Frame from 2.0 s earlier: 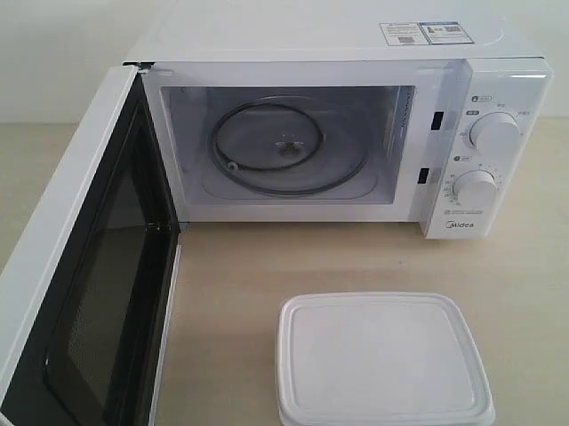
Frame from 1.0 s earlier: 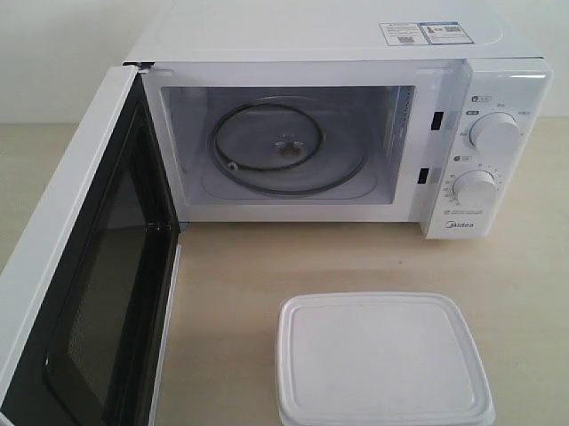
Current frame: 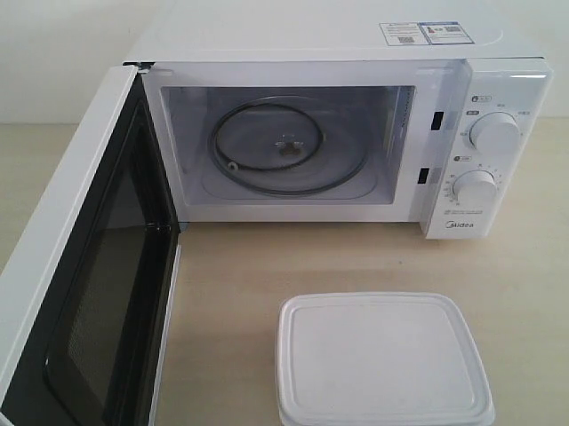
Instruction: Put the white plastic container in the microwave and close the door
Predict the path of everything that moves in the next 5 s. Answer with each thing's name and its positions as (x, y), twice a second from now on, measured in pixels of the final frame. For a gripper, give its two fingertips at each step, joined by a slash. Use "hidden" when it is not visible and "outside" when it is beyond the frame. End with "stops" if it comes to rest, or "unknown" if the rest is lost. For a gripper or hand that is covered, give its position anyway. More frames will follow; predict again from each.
white plastic container: (383, 363) (383, 363) (383, 363) (383, 363) (383, 363) (383, 363) (383, 363) (383, 363) (402, 283) (392, 291) (392, 291)
robot's right gripper: outside outside outside outside outside (436, 225)/(436, 225) (375, 324)/(375, 324) outside (386, 378)/(386, 378) (360, 387)/(360, 387) (374, 268)/(374, 268)

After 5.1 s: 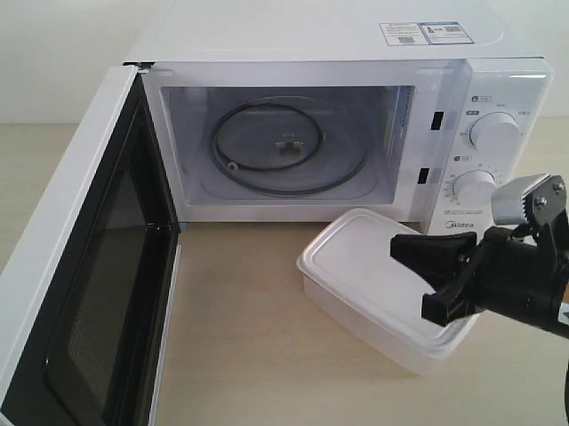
white plastic container: (392, 291) (392, 291) (352, 296) (324, 300) (320, 301) stops
robot's right gripper: (393, 245)/(393, 245) (490, 250)/(490, 250) (440, 296)/(440, 296) (390, 342)/(390, 342) (413, 327)/(413, 327) (410, 282)/(410, 283) (398, 292)/(398, 292) (409, 283)/(409, 283) (405, 298)/(405, 298) (401, 291)/(401, 291) (388, 287)/(406, 306)

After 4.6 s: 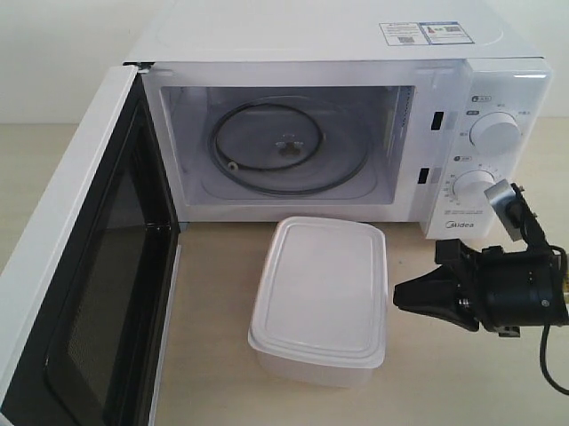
white plastic container: (320, 301) (320, 301) (319, 301) (319, 301) (319, 301) (318, 301) (318, 300) (316, 298) (311, 297) (306, 297) (287, 268)
robot's right gripper: (396, 295)/(398, 297) (388, 286)/(406, 306) (374, 279)/(394, 299) (366, 283)/(386, 302) (372, 288)/(382, 297) (368, 284)/(388, 303) (368, 285)/(387, 302) (359, 291)/(377, 309) (359, 288)/(377, 305) (360, 291)/(365, 295) (354, 259)/(359, 264)

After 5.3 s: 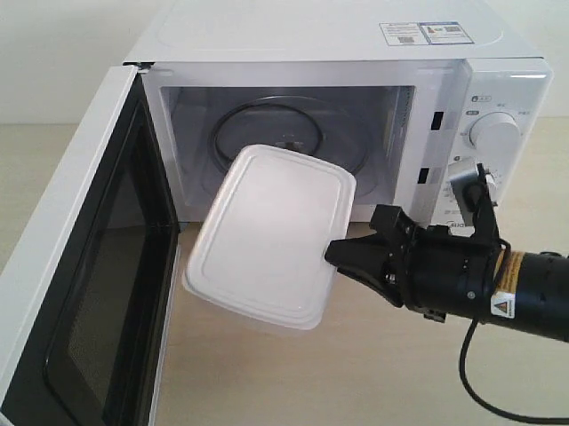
white plastic container: (270, 240) (280, 198) (278, 161) (287, 137) (290, 140) (293, 137) stops
robot's right gripper: (330, 250)/(334, 256) (335, 225)/(339, 232) (302, 182)/(305, 190) (298, 147)/(300, 155) (297, 154)/(299, 162) (302, 144)/(304, 152) (294, 125)/(303, 158) (250, 143)/(261, 163) (249, 176)/(249, 176) (278, 175)/(278, 175) (267, 168)/(267, 168)

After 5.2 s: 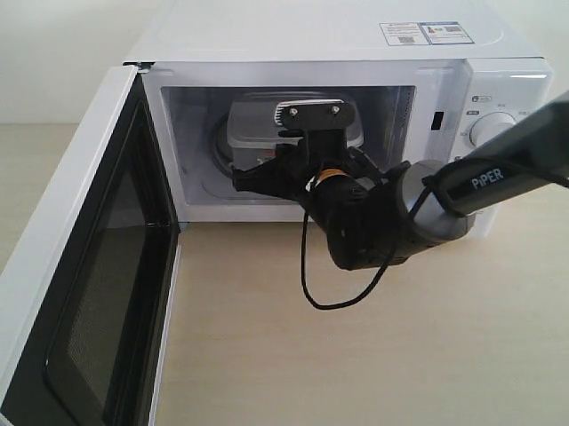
white microwave door with dark window: (91, 271) (91, 271) (91, 271) (91, 271) (91, 271) (91, 271) (91, 271) (91, 271) (91, 271) (91, 271) (110, 273)
robot's left gripper: outside outside outside outside outside outside outside outside outside outside (6, 255)/(9, 255)
robot's right gripper: (278, 151)/(278, 151) (266, 192)/(266, 192) (372, 225)/(372, 225) outside outside stops

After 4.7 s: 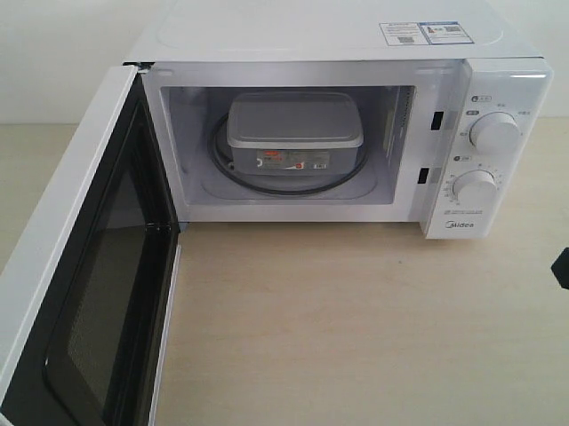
white microwave door with dark window: (91, 271) (124, 275) (185, 268) (248, 249) (277, 221) (307, 193) (302, 182) (296, 170) (293, 162) stops
robot's left gripper: outside (27, 255)/(30, 255) (121, 245)/(123, 245) (208, 207)/(210, 207) (265, 166)/(268, 166) (254, 145)/(257, 145) (237, 118)/(240, 119) (239, 131)/(242, 131) (246, 141)/(249, 141) (158, 128)/(162, 130) (1, 153)/(5, 155)
robot's right gripper: outside outside outside outside (566, 182)/(566, 182) (533, 172)/(533, 172) (434, 153)/(434, 152) (403, 129)/(403, 129) (397, 105)/(398, 105) (414, 114)/(414, 114) (406, 120)/(406, 120)

